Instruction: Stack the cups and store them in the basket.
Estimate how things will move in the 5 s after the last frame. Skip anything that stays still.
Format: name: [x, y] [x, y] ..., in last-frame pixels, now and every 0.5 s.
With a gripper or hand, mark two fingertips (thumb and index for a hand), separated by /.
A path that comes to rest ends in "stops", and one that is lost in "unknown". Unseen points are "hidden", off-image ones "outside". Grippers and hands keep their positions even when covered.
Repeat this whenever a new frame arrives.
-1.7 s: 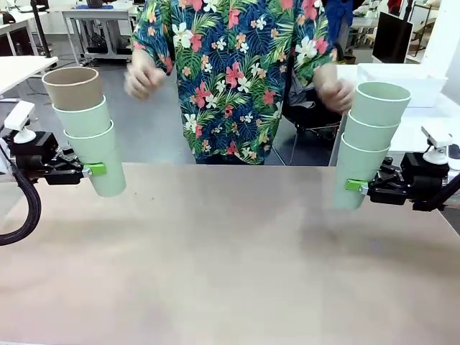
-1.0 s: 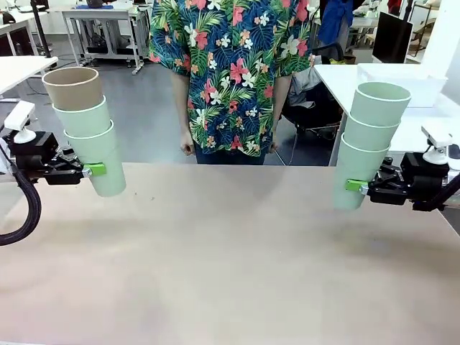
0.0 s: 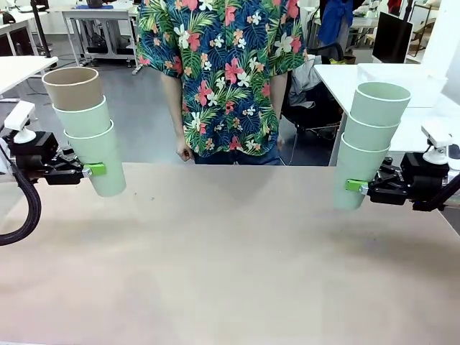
white plastic basket: [400, 85] [400, 85] [400, 85] [400, 85] [400, 85] [400, 85] [400, 85] [400, 85] [398, 85] [391, 85] [380, 78]
hand on the left: [192, 157]/[186, 160] [190, 154]/[185, 158] [192, 153]/[187, 157] [197, 153]/[192, 157] [212, 155]/[206, 160] [241, 153]/[236, 157] [271, 143]/[266, 147] [305, 127]/[300, 132] [347, 102]/[344, 110] [351, 75]/[348, 84] [363, 63]/[359, 71]
hand on the right: [277, 146]/[280, 149] [272, 146]/[274, 150] [270, 149]/[272, 152] [270, 143]/[272, 146] outside outside outside outside [344, 71]/[349, 80] [396, 72]/[409, 80] [395, 61]/[405, 69]

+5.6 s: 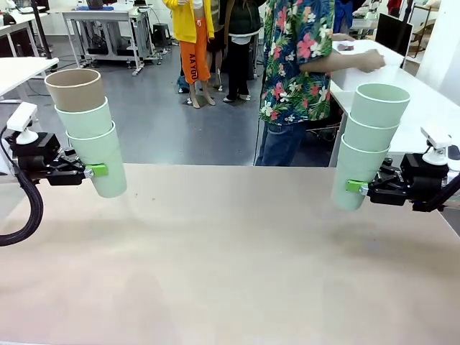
white plastic basket: [364, 65] [348, 71] [346, 71] [333, 88] [285, 111] [257, 124] [238, 139] [232, 164] [226, 186] [230, 182] [227, 178]
hand on the left: [384, 60]/[379, 68] [362, 64]/[357, 72] [353, 58]/[354, 67] [321, 75]/[323, 86] [239, 96]/[241, 109] [194, 105]/[195, 117] [175, 114]/[173, 125] [160, 137]/[156, 147] [147, 159]/[142, 169] [149, 155]/[143, 166] [147, 151]/[141, 162]
hand on the right: [351, 40]/[349, 47] [335, 47]/[331, 55] [348, 48]/[355, 50] [353, 60]/[361, 64] [330, 82]/[336, 87] [313, 100]/[319, 106] [303, 121]/[308, 130] [306, 145]/[312, 154] [309, 163]/[316, 172] [311, 160]/[318, 170] [309, 155]/[316, 165]

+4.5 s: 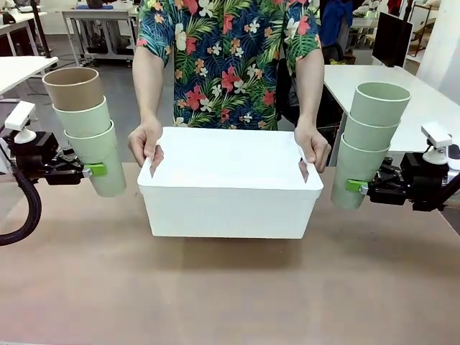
green and brown cup stack: [88, 129] [88, 129] [88, 129] [88, 129] [87, 128] [91, 114] [113, 95] [174, 118] [199, 137] [215, 156] [217, 183]
hand on the left: [149, 155]/[143, 166] [147, 151]/[141, 162] [146, 163]/[141, 173] [148, 175]/[144, 183] [150, 182]/[146, 189] [147, 183]/[144, 190] stops
hand on the right: [311, 160]/[318, 170] [309, 155]/[316, 165] [309, 153]/[316, 164] [307, 148]/[315, 159] [305, 142]/[313, 154] [302, 144]/[310, 157] [299, 145]/[306, 159] [300, 147]/[307, 160] stops
robot's left gripper: [106, 169]/[115, 148] [106, 169]/[115, 148] [106, 169]/[115, 148] [106, 169]/[115, 148] [106, 170]/[115, 149] [93, 149]/[102, 129] [120, 138]/[128, 120] [167, 159]/[172, 139] [193, 174]/[196, 153] [205, 188]/[205, 168] [210, 209]/[210, 189]

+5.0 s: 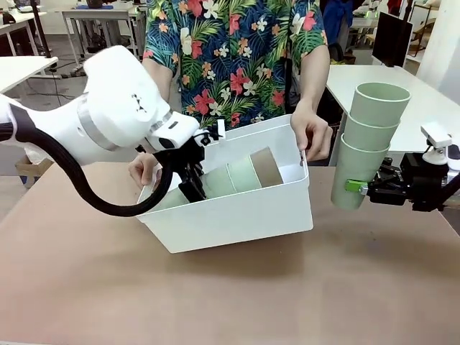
green and brown cup stack: [217, 183] [220, 191] [219, 196] [220, 205] [216, 206] [213, 198] [212, 194] [212, 194] [215, 191] [221, 187] [228, 182]
green cup stack: [368, 144] [368, 144] [368, 144] [368, 144] [368, 144] [368, 144] [368, 144] [368, 144] [368, 144] [371, 130] [376, 107]
white plastic basket: [226, 187] [230, 185] [235, 185] [237, 187] [234, 183] [229, 177] [227, 174] [227, 174] [221, 173] stops
hand on the left: [145, 183]/[142, 190] [149, 181]/[146, 188] [155, 183]/[152, 189] [157, 185]/[154, 191] [153, 178]/[149, 185] [145, 160]/[141, 169] [141, 150]/[137, 160] [142, 148]/[137, 160] [140, 130]/[134, 142] [141, 119]/[133, 131] [143, 120]/[135, 133]
hand on the right: [302, 148]/[309, 160] [306, 145]/[313, 157] [310, 149]/[318, 159] [310, 155]/[317, 165] [310, 152]/[317, 162] [312, 151]/[319, 161] [313, 151]/[320, 160] [314, 153]/[320, 162] [311, 164]/[317, 174] [310, 173]/[315, 183] [311, 177]/[316, 186]
robot's left gripper: [210, 209]/[210, 189] [214, 220]/[214, 199] [216, 216]/[216, 193] [211, 197]/[213, 175] [157, 137]/[171, 115] [41, 118]/[68, 93] outside/[29, 108] [7, 133]/[38, 105] stops

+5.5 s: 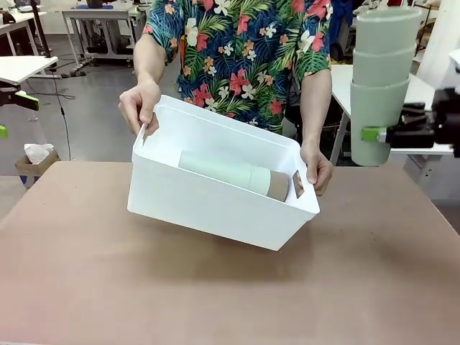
green and brown cup stack: [234, 178] [240, 190] [245, 202] [247, 205] [248, 205] [249, 206] [249, 206] [249, 205] [249, 205] [249, 205] [247, 209]
green cup stack: [381, 85] [338, 84] [295, 84] [285, 86] [276, 93] [261, 113] [245, 135] [238, 150] [236, 159] [235, 169] [239, 176]
white plastic basket: [220, 174] [223, 174] [226, 173] [228, 174] [229, 176] [230, 176] [230, 176] [230, 176] [230, 176] [231, 175] [231, 180]
hand on the left: [145, 121]/[137, 134] [148, 121]/[141, 134] [150, 121]/[144, 134] [152, 122]/[146, 136] [153, 126]/[146, 139] [153, 127]/[147, 140] [153, 127]/[147, 141] [153, 127]/[147, 141] [153, 127]/[147, 141] [153, 127]/[147, 141] [155, 137]/[149, 151]
robot's right gripper: [360, 120]/[359, 134] [329, 104]/[322, 120] [295, 116]/[285, 132] [298, 116]/[288, 133] [290, 122]/[281, 140] [270, 136]/[262, 156] [259, 150]/[251, 171] [256, 162]/[248, 184] [254, 170]/[247, 191] [255, 170]/[247, 194] [255, 166]/[247, 190]

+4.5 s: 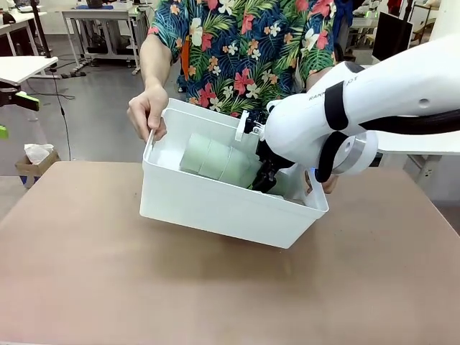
green and brown cup stack: [249, 205] [247, 209] [245, 208] [247, 207] [249, 206] [251, 203] [251, 191] [249, 175] [246, 161] [244, 146] [247, 137]
green cup stack: [235, 169] [239, 176] [236, 183] [239, 182] [241, 180] [243, 178] [246, 170] [245, 158] [242, 146] [241, 134] [245, 124]
white plastic basket: [231, 175] [231, 180] [226, 179] [229, 178] [229, 176] [231, 174] [231, 169] [230, 157] [229, 144] [230, 130] [236, 122]
hand on the left: [153, 127]/[147, 141] [155, 137]/[149, 151] [150, 137]/[145, 149] [151, 137]/[146, 149] [150, 134]/[145, 147] [150, 135]/[145, 147] [146, 136]/[142, 147] [148, 127]/[143, 137] [154, 111]/[149, 120] [162, 98]/[158, 106] [172, 93]/[169, 104]
hand on the right: [321, 180]/[324, 189] [318, 184]/[321, 193] [314, 183]/[318, 191] [316, 180]/[320, 188] [318, 175]/[322, 183] [319, 170]/[324, 179] [321, 153]/[325, 163] [317, 135]/[322, 146] [310, 124]/[314, 135] [303, 112]/[308, 123] [302, 105]/[307, 114]
robot's right gripper: [255, 170]/[247, 194] [255, 166]/[247, 190] [264, 134]/[255, 157] [318, 89]/[312, 109] [380, 92]/[379, 110] [386, 99]/[386, 117] stops

